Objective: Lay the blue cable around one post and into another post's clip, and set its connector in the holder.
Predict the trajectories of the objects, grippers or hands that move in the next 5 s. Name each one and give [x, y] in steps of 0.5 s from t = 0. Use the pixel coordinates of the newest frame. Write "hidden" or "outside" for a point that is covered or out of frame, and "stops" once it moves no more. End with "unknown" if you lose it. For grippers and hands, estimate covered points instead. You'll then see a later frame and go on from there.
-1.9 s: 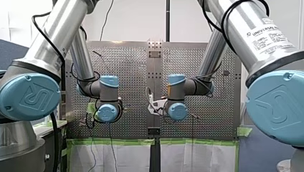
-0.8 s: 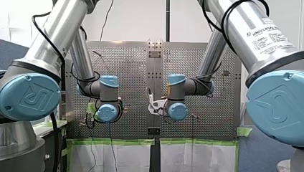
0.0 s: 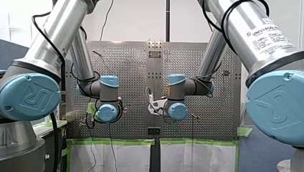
blue cable: [111, 128] [111, 128] [111, 128] [111, 128] [111, 128] [111, 128] [111, 128] [110, 128] [112, 127] [114, 121] [114, 110]
robot's left gripper: [119, 105] [119, 105] [119, 105] [119, 105] [119, 105] [119, 105] [119, 105] [119, 107] [120, 107] [124, 96] [118, 83]
robot's right gripper: [165, 102] [165, 102] [165, 102] [165, 102] [165, 102] [165, 102] [165, 102] [168, 108] [168, 108] [170, 92] [166, 67]

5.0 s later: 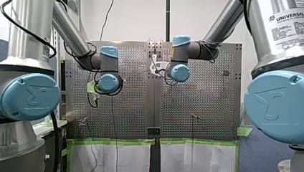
blue cable: [114, 110] [113, 97] [107, 89] [101, 85] [98, 84] [96, 84] [92, 83] [88, 81] [86, 80] [86, 81] [88, 82]
robot's left gripper: [118, 83] [115, 63] [107, 48] [99, 38] [93, 36] [90, 36] [84, 37] [77, 41] [80, 41] [80, 50] [85, 58]
robot's right gripper: [166, 67] [162, 46] [154, 52] [147, 47] [143, 41] [141, 38] [138, 38] [138, 35] [138, 35] [137, 40] [142, 48]

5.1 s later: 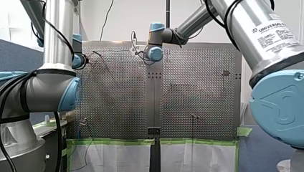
blue cable: [88, 83] [91, 83] [93, 84] [97, 85] [102, 86] [108, 88] [112, 89] [115, 90] [117, 91] [117, 95] [117, 97]
robot's left gripper: [86, 59] [89, 61] [91, 61] stops
robot's right gripper: [144, 50] [158, 63] [165, 71] [174, 79] [186, 92] [196, 114] [210, 121] [218, 116] [226, 115] [222, 119] [217, 124]

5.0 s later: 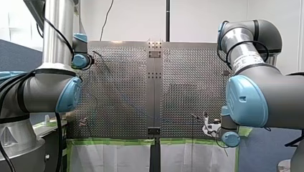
robot's left gripper: [92, 60] [91, 60] [92, 59] [92, 59] [92, 60] [91, 60] [91, 57] [86, 58] [84, 45] [87, 34] [84, 32]

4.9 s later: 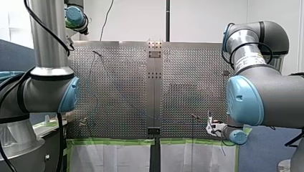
robot's left gripper: [84, 30] [86, 37] [89, 39] [91, 38] [92, 38] [92, 39] [90, 41] [90, 41] [90, 41] [90, 41] [101, 44]

